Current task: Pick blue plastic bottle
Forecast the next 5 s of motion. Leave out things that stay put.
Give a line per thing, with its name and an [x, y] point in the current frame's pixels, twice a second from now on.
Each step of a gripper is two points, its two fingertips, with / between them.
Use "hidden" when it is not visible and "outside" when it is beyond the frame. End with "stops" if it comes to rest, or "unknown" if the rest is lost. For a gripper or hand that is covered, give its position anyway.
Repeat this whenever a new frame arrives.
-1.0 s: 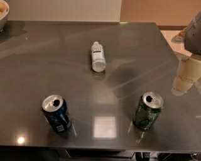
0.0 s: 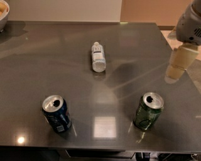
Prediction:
clear plastic bottle with blue label: [99, 57] [99, 57] [99, 57] [99, 57] [99, 57] [99, 57] [99, 57] [99, 57] [102, 57] [102, 52] [101, 45]
robot gripper: [170, 81]/[169, 37] [146, 61]/[157, 28] [124, 50]/[145, 25] [108, 50]/[136, 30] [98, 51]/[131, 36] [90, 55]/[124, 41] [86, 60]/[121, 46] [90, 61]/[116, 51] [97, 61]/[111, 54] [96, 56]/[112, 50] [95, 49]/[112, 43]

